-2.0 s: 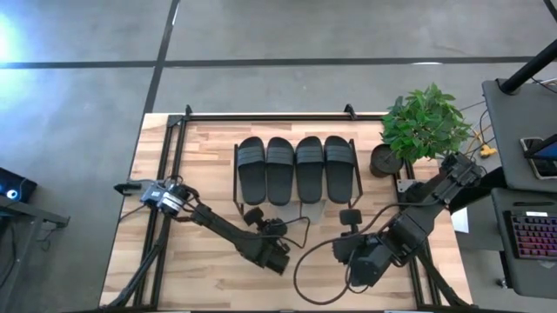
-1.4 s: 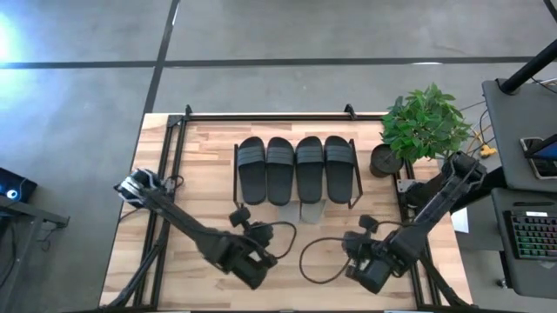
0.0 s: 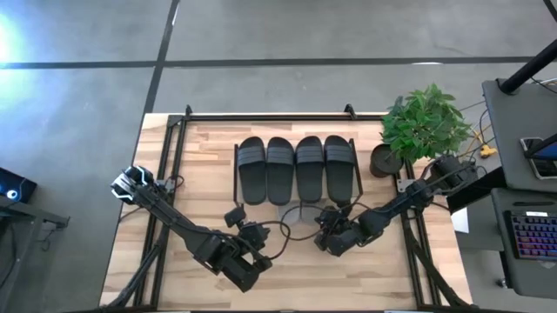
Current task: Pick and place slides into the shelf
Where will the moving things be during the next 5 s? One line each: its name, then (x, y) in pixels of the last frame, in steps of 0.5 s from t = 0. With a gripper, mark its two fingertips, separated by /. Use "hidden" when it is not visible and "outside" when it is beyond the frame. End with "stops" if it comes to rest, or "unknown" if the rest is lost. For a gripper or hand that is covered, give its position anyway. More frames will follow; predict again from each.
robot's left gripper: (269, 228)/(269, 228) (269, 226)/(269, 226) (270, 226)/(270, 226) (281, 216)/(281, 216) (228, 187)/(228, 187) (222, 185)/(222, 185) (227, 182)/(227, 182) (235, 196)/(235, 196) (234, 208)/(234, 208) (227, 208)/(227, 208) (226, 200)/(226, 200)
robot's right gripper: (315, 220)/(315, 220) (320, 217)/(320, 217) (313, 223)/(313, 223) (324, 239)/(324, 239) (330, 244)/(330, 244) (331, 241)/(331, 241) (331, 239)/(331, 239) (343, 222)/(343, 222) (347, 217)/(347, 217) (346, 219)/(346, 219) (342, 234)/(342, 234)

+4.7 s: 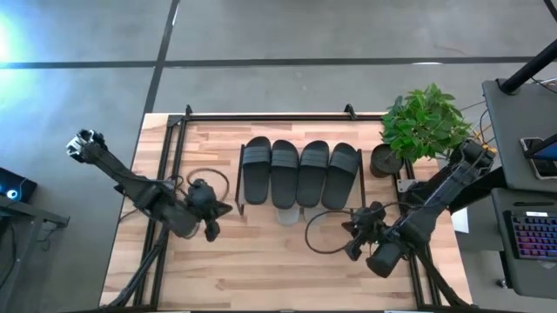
robot's left gripper: (231, 208)/(231, 208) (227, 200)/(227, 200) (237, 208)/(237, 208) (204, 176)/(204, 176) (201, 173)/(201, 173) (207, 178)/(207, 178) (216, 184)/(216, 184) (216, 180)/(216, 180) stops
robot's right gripper: (342, 224)/(342, 224) (337, 244)/(337, 243) (317, 262)/(317, 262) (339, 200)/(339, 200) (346, 192)/(346, 192) (362, 199)/(362, 199) (359, 204)/(359, 204) stops

